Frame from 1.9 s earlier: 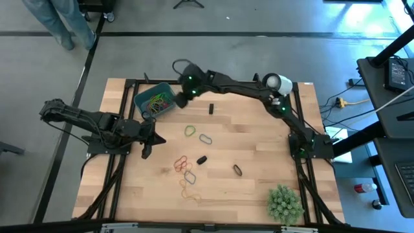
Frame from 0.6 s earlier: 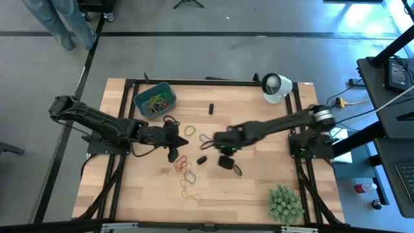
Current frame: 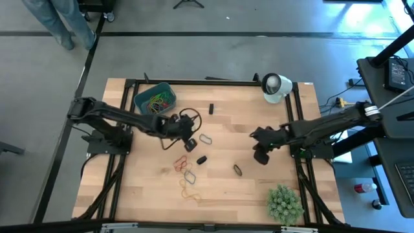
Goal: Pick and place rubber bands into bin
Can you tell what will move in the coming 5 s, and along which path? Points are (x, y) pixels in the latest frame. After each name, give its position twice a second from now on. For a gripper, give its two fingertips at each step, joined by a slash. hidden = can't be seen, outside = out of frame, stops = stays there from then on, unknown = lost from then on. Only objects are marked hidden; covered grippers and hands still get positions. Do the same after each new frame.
robot's left gripper: (193, 133)/(193, 133) (189, 121)/(192, 123) (186, 125)/(190, 127) (187, 128)/(188, 128) (182, 114)/(182, 114) (163, 93)/(163, 93) (161, 95)/(162, 96) (161, 97)/(165, 99) (174, 110)/(176, 112) (178, 130)/(181, 133) (178, 138)/(181, 140)
robot's right gripper: (253, 149)/(253, 149) (253, 148)/(253, 148) (252, 149)/(252, 148) (251, 148)/(252, 148) (251, 148)/(251, 148) (248, 145)/(248, 145) (247, 142)/(248, 141) (247, 141)/(248, 140) (247, 141)/(248, 140) (247, 141)/(248, 140) (240, 136)/(240, 135)

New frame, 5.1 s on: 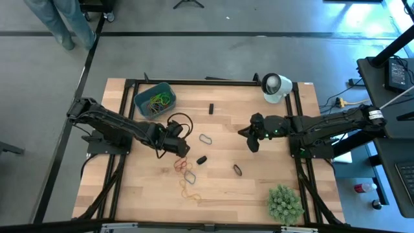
red rubber band: (180, 164) (180, 164) (180, 164) (180, 164) (179, 163) hidden (169, 129) (159, 114) (152, 106) stops
robot's left gripper: (178, 138)/(181, 140) (178, 138)/(181, 141) (183, 156)/(185, 159) (182, 157)/(184, 158) (184, 153)/(184, 153) (181, 147)/(181, 147) (171, 132)/(171, 132) (157, 101)/(157, 101) (150, 91)/(150, 91) (151, 101)/(151, 101) (149, 103)/(152, 104)
robot's right gripper: (238, 134)/(238, 133) (237, 131)/(238, 131) (242, 134)/(242, 134) (244, 141)/(245, 141) (244, 142)/(245, 141) (244, 142)/(245, 141) (244, 142)/(245, 141) (244, 142)/(244, 141) (244, 136)/(244, 135) (244, 131)/(244, 131) (244, 130)/(245, 129)

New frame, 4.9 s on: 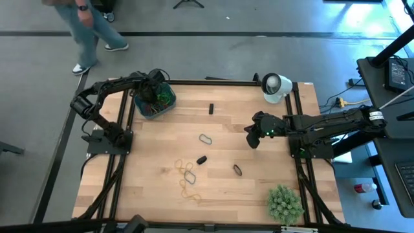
yellow rubber band: (184, 166) (184, 166) (184, 166) (184, 166) (184, 166) (184, 166) (183, 166) (183, 166) hidden (157, 103) (158, 103)
robot's left gripper: (150, 103)/(152, 104) (149, 101)/(155, 103) (148, 101)/(154, 103) (159, 108)/(164, 110) (171, 137)/(176, 140) (175, 158)/(179, 161) (176, 162)/(177, 163) (175, 157)/(175, 157) (167, 128)/(167, 128) (157, 94)/(157, 94) (161, 95)/(161, 95)

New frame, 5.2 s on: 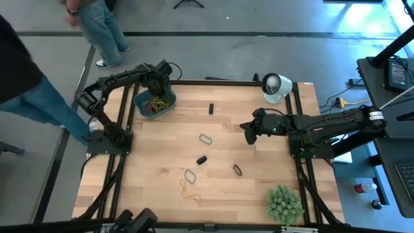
gray-blue rubber band: (190, 176) (190, 176) (190, 176) (190, 176) (190, 176) (190, 176) hidden hidden (163, 120) (157, 105) (159, 105)
robot's left gripper: (161, 97)/(161, 97) (160, 97)/(163, 100) (159, 88)/(163, 91) (176, 109)/(181, 112) (186, 145)/(191, 148) (186, 168)/(191, 171) (183, 170)/(186, 172) (182, 159)/(182, 159) (161, 112)/(161, 112) (159, 96)/(159, 96) (160, 98)/(162, 99)
robot's right gripper: (240, 126)/(240, 126) (240, 126)/(240, 126) (241, 127)/(241, 126) (250, 137)/(250, 136) (254, 138)/(255, 137) (251, 137)/(251, 136) (251, 137)/(251, 136) (250, 137)/(251, 136) (250, 137)/(251, 136) (249, 137)/(250, 136) (249, 132)/(250, 131)

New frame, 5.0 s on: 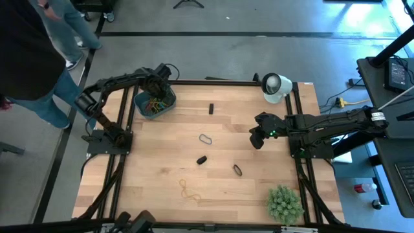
dark brown rubber band: (237, 170) (237, 170) (237, 170) (237, 170) hidden hidden hidden (205, 147) (193, 139) (187, 136) (185, 136)
robot's left gripper: (160, 97)/(162, 99) (162, 95)/(167, 97) (176, 117)/(180, 120) (179, 143)/(179, 143) (176, 148)/(176, 148) (169, 144)/(169, 144) (173, 143)/(173, 145) (185, 140)/(184, 148) (189, 135)/(188, 144) (189, 133)/(188, 141) (189, 137)/(188, 139)
robot's right gripper: (249, 132)/(250, 131) (249, 132)/(250, 131) (249, 132)/(250, 131) (248, 136)/(248, 136) (243, 153)/(243, 153) (237, 172)/(240, 168) (236, 171)/(239, 168) (207, 147)/(207, 146) (187, 132)/(187, 132) (184, 131)/(184, 131) (183, 132)/(184, 132)

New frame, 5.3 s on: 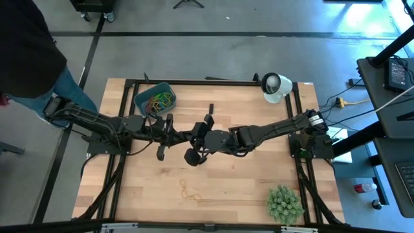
dark brown rubber band: (184, 137) hidden hidden hidden hidden (155, 106) (155, 106) (155, 106) hidden hidden (155, 106)
black rubber band: (202, 160) (202, 160) (202, 160) (202, 160) (202, 160) (202, 160) hidden hidden hidden hidden (157, 100)
robot's left gripper: (188, 139)/(188, 140) (185, 134)/(185, 134) (163, 106)/(163, 106) (155, 108)/(158, 109) (157, 109)/(162, 113) (181, 126)/(186, 131) (202, 152)/(206, 158) (200, 158)/(202, 161) (188, 135)/(188, 135) (159, 105)/(159, 105) (151, 94)/(154, 95)
robot's right gripper: (181, 133)/(182, 133) (183, 134)/(186, 130) (194, 132)/(198, 128) (212, 134)/(216, 130) (228, 136)/(228, 136) (243, 139)/(243, 139) (243, 138)/(243, 137) (244, 139)/(244, 138) (241, 137)/(241, 137) (237, 135)/(237, 134) (236, 127)/(236, 127)

